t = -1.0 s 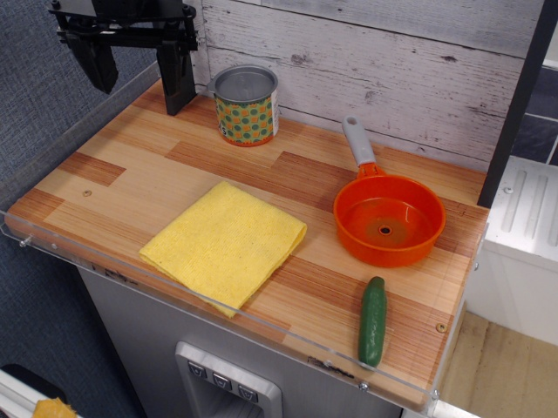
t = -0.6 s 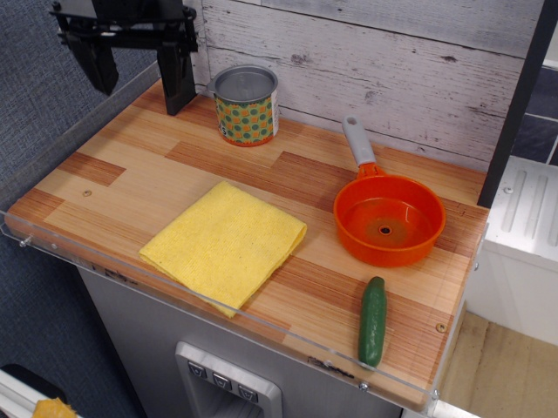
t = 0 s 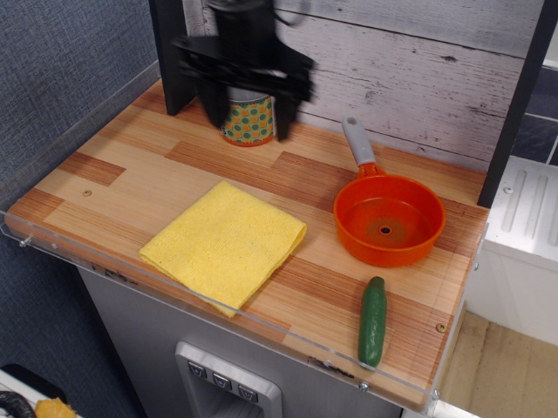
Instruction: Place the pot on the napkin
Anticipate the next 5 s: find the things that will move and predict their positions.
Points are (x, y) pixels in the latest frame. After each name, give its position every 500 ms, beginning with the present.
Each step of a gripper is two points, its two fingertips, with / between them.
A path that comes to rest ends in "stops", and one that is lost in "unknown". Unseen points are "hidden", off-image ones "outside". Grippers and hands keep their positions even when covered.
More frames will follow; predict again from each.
orange pot with grey handle: (386, 209) (386, 209) (386, 209) (388, 218) (384, 211) (328, 179) (246, 154) (221, 186) (221, 216) (216, 222) (210, 226)
black robot gripper: (219, 126)/(282, 139) (270, 169)/(328, 187) (309, 212)/(361, 235) (323, 221)/(351, 232) (324, 217)/(337, 221) (269, 185)/(283, 189) (186, 166)/(201, 168) (162, 204)/(178, 204) (165, 235)/(181, 233) (158, 239)/(177, 237) (137, 231)/(192, 232)

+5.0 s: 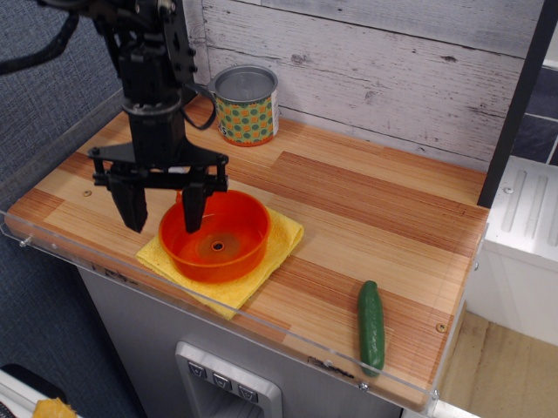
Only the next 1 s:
black robot gripper: (137, 231)/(192, 232) (178, 143)/(240, 149) (219, 56)/(289, 67)

